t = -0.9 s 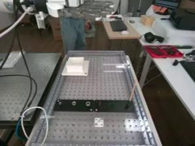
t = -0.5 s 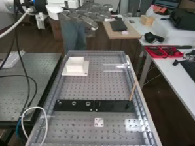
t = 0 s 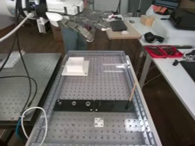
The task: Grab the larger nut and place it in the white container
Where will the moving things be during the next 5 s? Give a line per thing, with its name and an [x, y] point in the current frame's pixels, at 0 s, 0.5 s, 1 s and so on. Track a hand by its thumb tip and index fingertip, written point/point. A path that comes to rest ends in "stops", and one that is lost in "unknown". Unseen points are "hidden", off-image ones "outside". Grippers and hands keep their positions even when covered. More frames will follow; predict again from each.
five-fingered robot hand: [88, 22]/[109, 17] [84, 41]/[105, 33] [77, 66]/[96, 62] [70, 85]/[84, 83] [69, 92]/[78, 90] [71, 94]/[78, 92] [72, 96]/[79, 95] [73, 101]/[79, 100] stops
human hand (black glove) on the left: outside outside [67, 13]/[72, 14] [67, 16]/[72, 17] [67, 19]/[72, 20] [68, 21]/[73, 22] [69, 23]/[73, 24] [69, 24]/[73, 25] stops
human hand (bare) on the right: outside [85, 27]/[88, 29] [78, 28]/[79, 31] [74, 30]/[75, 32] [72, 30]/[74, 32] stops

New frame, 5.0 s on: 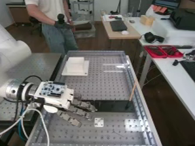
five-fingered robot hand: [74, 102]/[79, 100] [74, 102]/[78, 101] [74, 102]/[79, 101] [76, 98]/[80, 97] [77, 94]/[82, 93] [78, 69]/[84, 67] [80, 56]/[85, 54] [79, 58]/[87, 55] [77, 53]/[90, 49] [73, 47]/[90, 35] [69, 44]/[89, 25]
human hand (black glove) on the left: [69, 25]/[73, 27] [69, 26]/[73, 27] [69, 26]/[73, 27] [70, 22]/[74, 23] [71, 18]/[75, 19] [71, 14]/[75, 15] [71, 14]/[76, 14] [72, 14]/[76, 14] outside outside outside
human hand (bare) on the right: [72, 29]/[73, 32] [72, 29]/[74, 32] [73, 29]/[74, 32] [73, 29]/[74, 32] [73, 29]/[74, 32] [72, 29]/[73, 32] [71, 29]/[72, 32] [71, 29]/[72, 32] [81, 27]/[84, 30] [100, 26]/[105, 27] [112, 26]/[118, 25]

